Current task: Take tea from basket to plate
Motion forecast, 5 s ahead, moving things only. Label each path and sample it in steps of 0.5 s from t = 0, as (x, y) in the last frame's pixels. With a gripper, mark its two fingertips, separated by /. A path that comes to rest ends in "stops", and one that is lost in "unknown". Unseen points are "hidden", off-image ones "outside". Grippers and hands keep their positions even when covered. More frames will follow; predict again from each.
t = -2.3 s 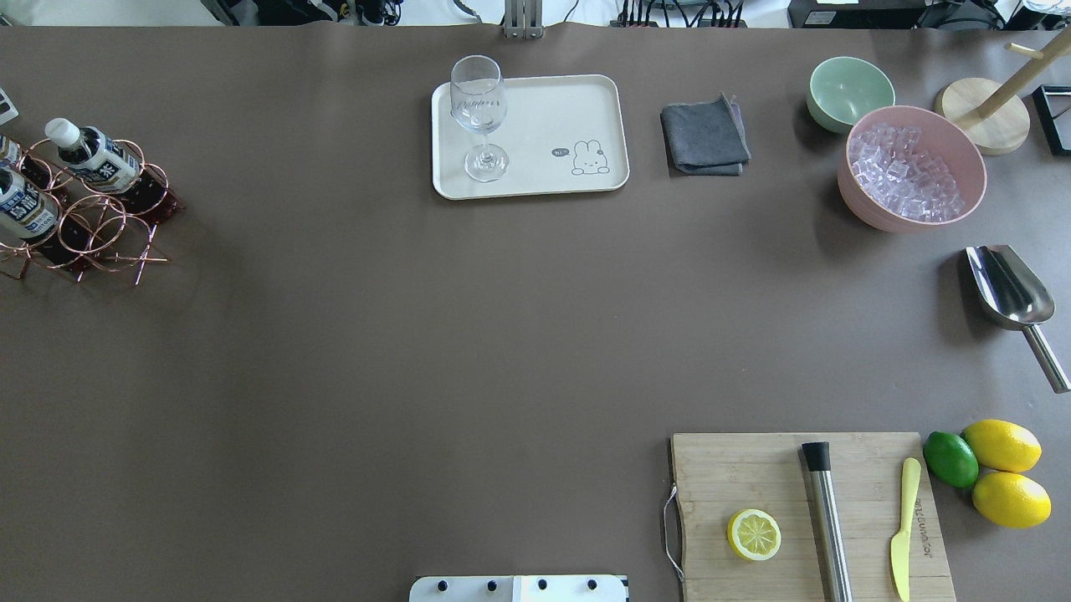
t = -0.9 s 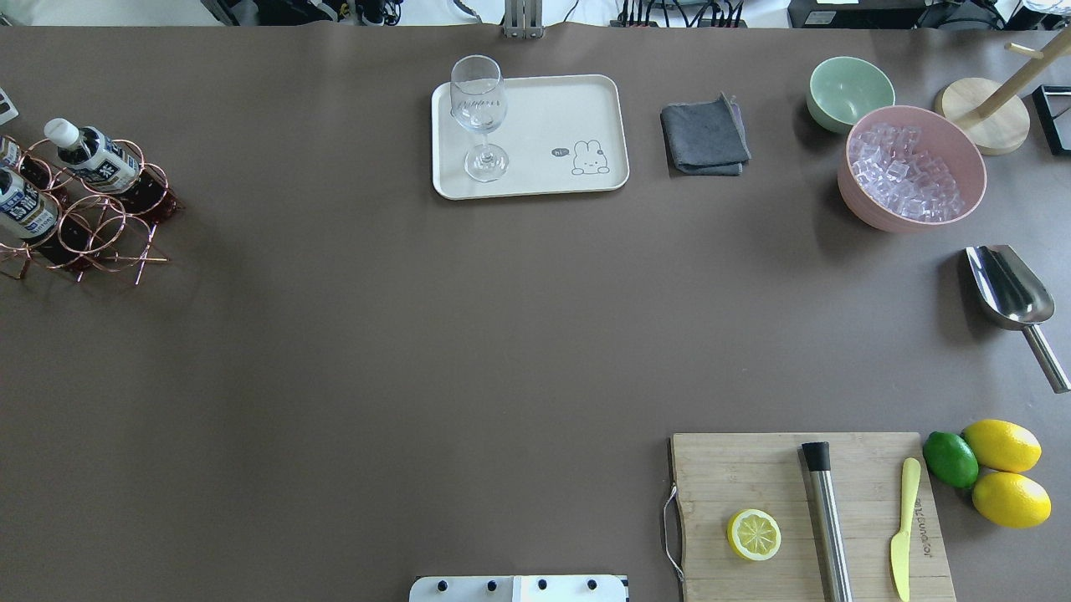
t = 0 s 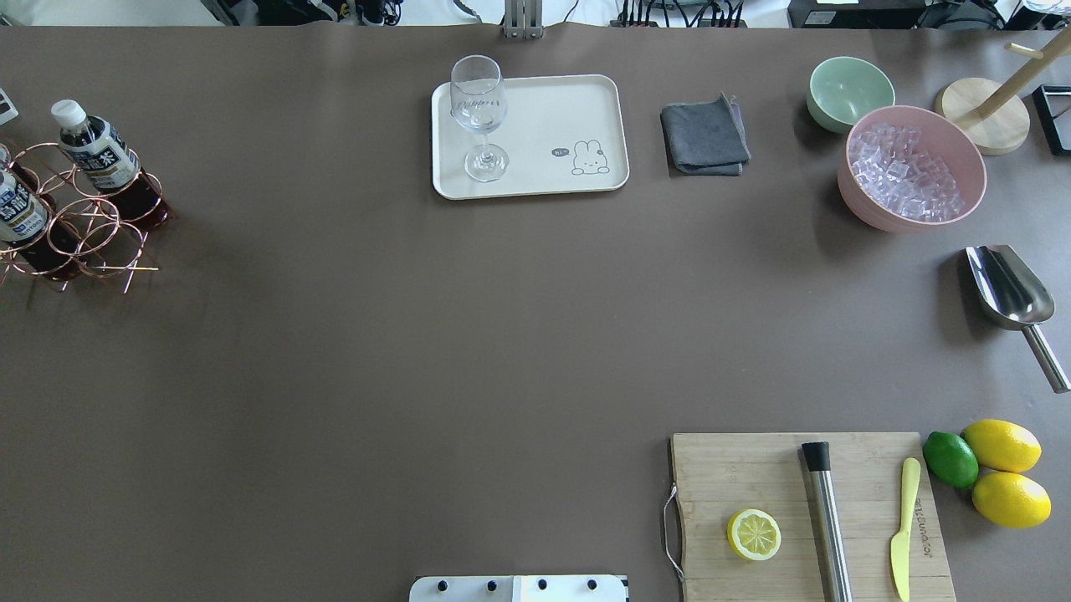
copper wire basket: (70, 214) (86, 191) (144, 184) (224, 186) (336, 222) (422, 267) (478, 298) (477, 296) (492, 310) stops
tea bottle with white cap: (112, 169) (134, 144) (209, 138) (298, 139) (408, 169) (494, 214) (551, 249) (551, 251) (563, 263) (566, 277) (567, 283)
tea bottle with white cap: (27, 222) (45, 202) (123, 202) (219, 208) (336, 243) (422, 287) (478, 323) (477, 321) (491, 332) stops
tea bottle with white cap: (10, 177) (16, 154) (72, 146) (148, 150) (261, 192) (350, 237) (407, 267) (405, 263) (422, 274) (424, 281) (425, 284)
robot's left gripper: outside outside outside (108, 62)/(109, 80) (260, 111)/(264, 130) (377, 151)/(381, 171) (447, 195)/(451, 215) (455, 206)/(459, 226) (472, 239)/(476, 259) (473, 249)/(476, 269) (473, 247)/(476, 268)
robot's right gripper: outside outside outside outside outside outside (1046, 197)/outside (868, 189)/(905, 157) (728, 214)/(763, 174) (650, 240)/(687, 189) (603, 265)/(642, 207)

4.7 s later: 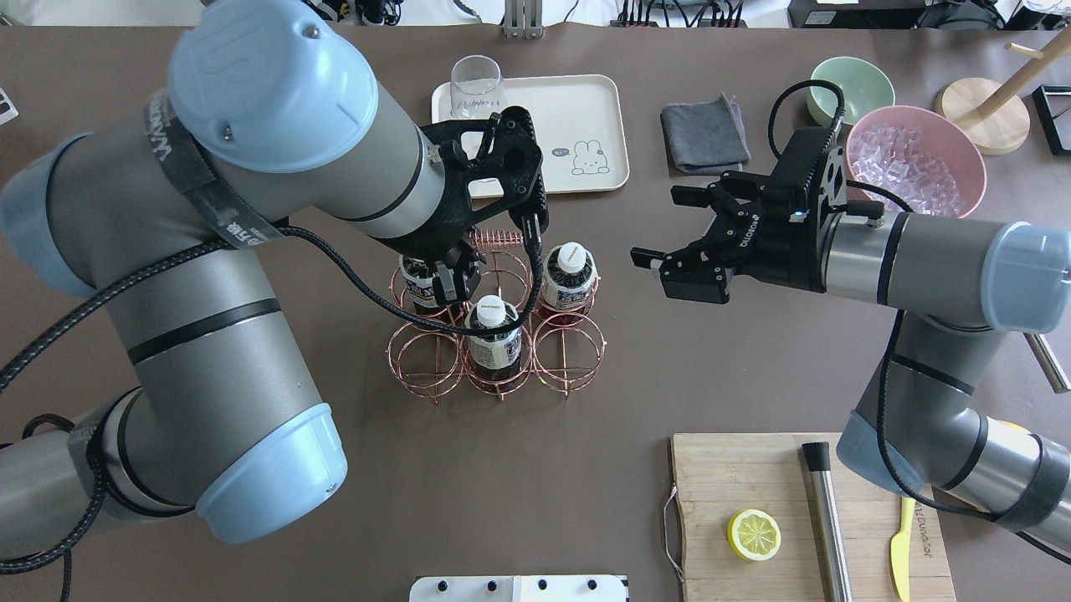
tea bottle with white cap: (567, 283) (567, 283) (567, 283) (567, 283) (566, 281) (564, 257) (567, 207) (585, 149) (593, 105) (587, 70) (589, 57)
robot's right gripper: (631, 252)/(669, 196) (583, 272)/(624, 215) (554, 291)/(596, 233) (541, 283)/(582, 227) (546, 262)/(562, 240) (546, 227)/(563, 205) (549, 167)/(568, 146) (565, 81)/(586, 60) (589, 46)/(610, 30) (574, 12)/outside (579, 4)/outside

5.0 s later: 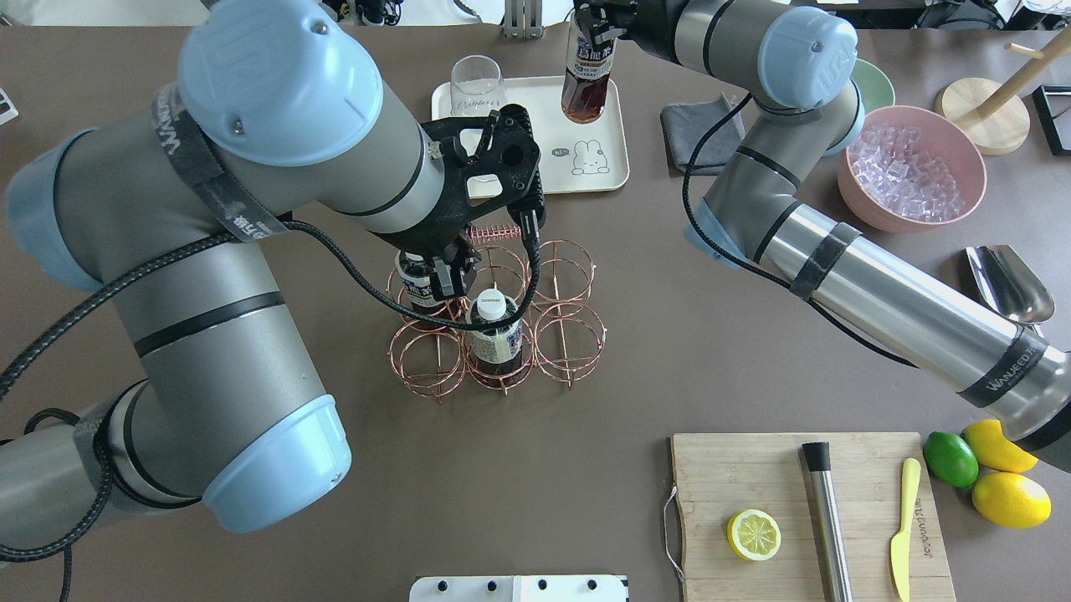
copper wire basket: (497, 314) (494, 305) (443, 269) (369, 221) (294, 172) (221, 183) (148, 196) (75, 209) (74, 203) (81, 197) (79, 210)
tea bottle with white cap: (589, 57) (583, 73) (579, 83) stops
tea bottle with white cap: (495, 334) (490, 326) (440, 293) (365, 247) (291, 201) (204, 209) (116, 219) (28, 229) (25, 218) (32, 206) (30, 216)
tea bottle with white cap: (422, 281) (418, 272) (367, 240) (290, 194) (214, 149) (143, 159) (73, 172) (3, 184) (5, 176) (14, 166) (12, 174)
robot's left gripper: (468, 246)/(471, 266) (460, 228)/(463, 248) (436, 190)/(440, 211) (364, 141)/(368, 160) (191, 81)/(193, 100) (29, 75)/(30, 93) outside outside outside outside outside
robot's right gripper: (579, 4)/outside (573, 18)/(592, 8) (570, 36)/(589, 26) (566, 45)/(598, 28) (554, 42)/(608, 14) (578, 27)/outside (676, 57)/(746, 27) (790, 95)/(865, 62) (961, 127)/(1037, 107) outside outside

